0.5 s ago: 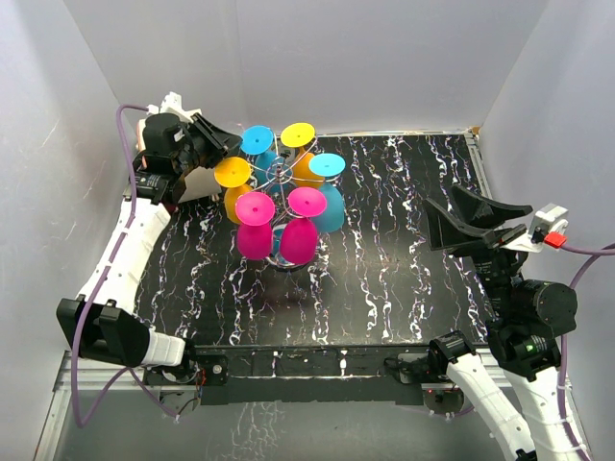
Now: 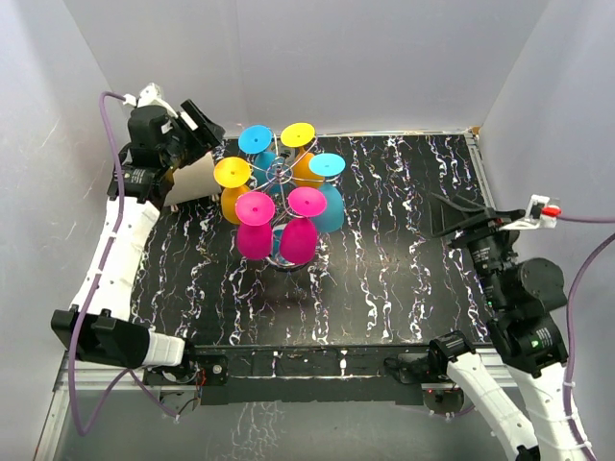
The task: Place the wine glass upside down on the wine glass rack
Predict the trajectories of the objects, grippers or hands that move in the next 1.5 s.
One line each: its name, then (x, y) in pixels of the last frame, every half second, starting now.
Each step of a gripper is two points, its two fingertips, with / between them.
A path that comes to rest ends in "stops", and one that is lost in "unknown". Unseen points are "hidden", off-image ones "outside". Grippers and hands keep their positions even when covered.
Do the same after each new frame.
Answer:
robot's left gripper: (199, 146)/(221, 130) (156, 195)/(194, 182) (147, 215)/(186, 208) (135, 220)/(174, 209)
robot's right gripper: (430, 192)/(453, 195) (409, 203)/(431, 214) (446, 203)/(470, 217) (466, 209)/(490, 223)

